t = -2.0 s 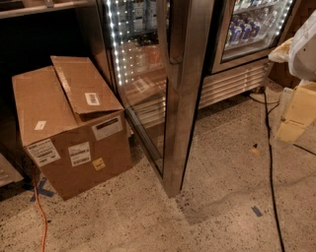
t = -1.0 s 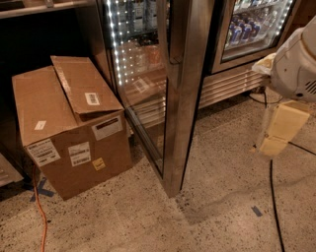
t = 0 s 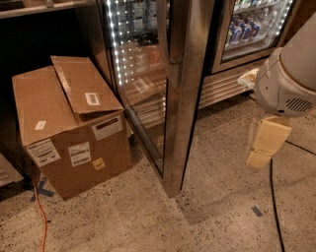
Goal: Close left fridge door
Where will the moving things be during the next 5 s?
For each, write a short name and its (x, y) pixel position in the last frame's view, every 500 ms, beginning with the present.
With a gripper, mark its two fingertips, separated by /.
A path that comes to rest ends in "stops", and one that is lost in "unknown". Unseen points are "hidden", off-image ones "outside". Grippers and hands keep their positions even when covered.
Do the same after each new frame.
steel-framed glass fridge door: (156, 77) (156, 77) (156, 77) (156, 77) (156, 77) (156, 77) (156, 77) (156, 77) (156, 77) (221, 87) (271, 104)
robot gripper: (238, 81)/(251, 170) (212, 93)/(231, 183) (203, 103)/(224, 196) (204, 109)/(225, 205) (203, 111)/(224, 206) (203, 119)/(220, 201) (202, 136)/(209, 181) (203, 151)/(206, 167) (204, 157)/(205, 164) stops

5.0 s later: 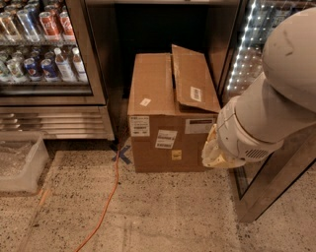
steel-framed glass fridge door: (271, 104) (271, 104) (271, 104) (271, 104) (271, 104) (271, 104) (271, 104) (271, 104) (271, 104) (269, 104) (262, 104)
robot gripper: (202, 157)/(204, 164) (202, 155)/(204, 162) (202, 150)/(203, 157) (200, 133)/(202, 139) (198, 115)/(200, 121) (195, 124)/(197, 129) (191, 132)/(193, 137) (193, 130)/(195, 135) (196, 128)/(198, 133) stops

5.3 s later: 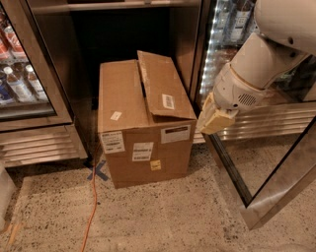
steel-framed glass fridge door: (258, 103) (261, 111) (260, 114) (253, 111) (240, 105) (227, 99) (221, 98) (218, 97) (212, 94) (201, 94) (193, 98)
robot gripper: (197, 126)/(199, 131) (197, 126)/(199, 131) (197, 126)/(199, 131) (198, 127)/(200, 131) (198, 127)/(200, 132) (198, 127)/(201, 132) (198, 127)/(201, 132) (197, 127)/(200, 132) (197, 127)/(199, 131) (197, 127)/(199, 131) (200, 131)/(203, 137)

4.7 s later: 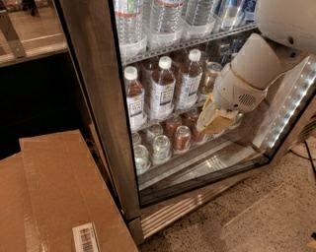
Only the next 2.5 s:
steel-framed glass fridge door: (197, 94) (192, 95) (189, 86) (187, 78) (185, 71) (184, 67)

